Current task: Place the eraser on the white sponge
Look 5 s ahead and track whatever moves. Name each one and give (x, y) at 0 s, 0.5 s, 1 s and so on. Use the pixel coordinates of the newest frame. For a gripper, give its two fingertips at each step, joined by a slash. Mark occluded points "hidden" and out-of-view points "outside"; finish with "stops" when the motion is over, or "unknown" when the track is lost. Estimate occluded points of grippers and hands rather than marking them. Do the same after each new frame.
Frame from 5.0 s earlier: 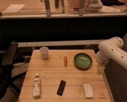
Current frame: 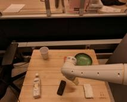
robot's right gripper: (76, 84)/(64, 76) (75, 85)/(62, 78) (74, 85)/(61, 79) (72, 86)/(59, 81) (71, 86)/(57, 82) (70, 86)/(57, 82) (70, 86)/(57, 82) (70, 86)/(57, 82) stops

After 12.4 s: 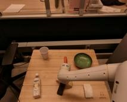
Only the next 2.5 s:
black eraser: (62, 88) (62, 88) (62, 88) (63, 87) (65, 86) (66, 85)
robot's right gripper: (69, 86)/(57, 82) (69, 86)/(57, 82) (66, 86)/(58, 83) (62, 86)/(61, 85) (65, 83)/(63, 82) (66, 81)/(65, 81)

